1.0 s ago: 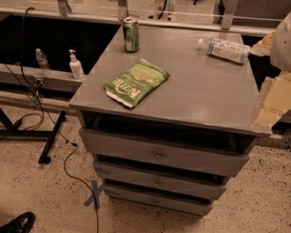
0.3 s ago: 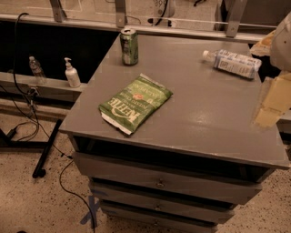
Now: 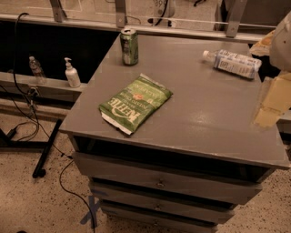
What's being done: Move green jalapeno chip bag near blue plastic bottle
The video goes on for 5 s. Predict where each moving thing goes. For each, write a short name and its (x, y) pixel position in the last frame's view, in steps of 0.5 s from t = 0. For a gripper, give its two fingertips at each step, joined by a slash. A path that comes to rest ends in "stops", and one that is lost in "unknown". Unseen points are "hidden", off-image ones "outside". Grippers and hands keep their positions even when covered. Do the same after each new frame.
green jalapeno chip bag: (135, 104) (135, 104) (135, 104) (135, 104) (134, 104) (132, 104) (126, 104) (121, 105) (129, 100) (142, 92) (156, 84)
robot gripper: (257, 126)/(251, 51) (245, 129)/(242, 56) (215, 137)/(221, 76) (176, 137)/(188, 88) (151, 131)/(167, 88) (137, 123)/(153, 87) (136, 116)/(147, 93) (135, 108)/(140, 98) (143, 98)/(146, 93) (156, 87)/(158, 82) (168, 76)/(170, 72)

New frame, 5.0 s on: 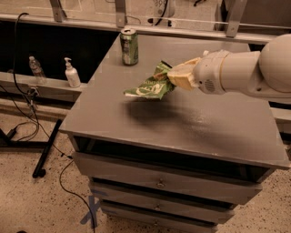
green jalapeno chip bag: (156, 84) (177, 83) (199, 82) (219, 81) (237, 79) (252, 78) (255, 83) (253, 87) (248, 86) (243, 86) (239, 86)
robot gripper: (168, 76)/(170, 72) (191, 76)/(193, 72) (215, 76)/(217, 72) (236, 75)/(238, 71) (255, 73)/(257, 69) (271, 73)/(273, 69) (273, 80)/(276, 76) (268, 85)/(272, 82) (262, 87)/(266, 84) (256, 88)/(260, 85) (241, 95)/(264, 81)

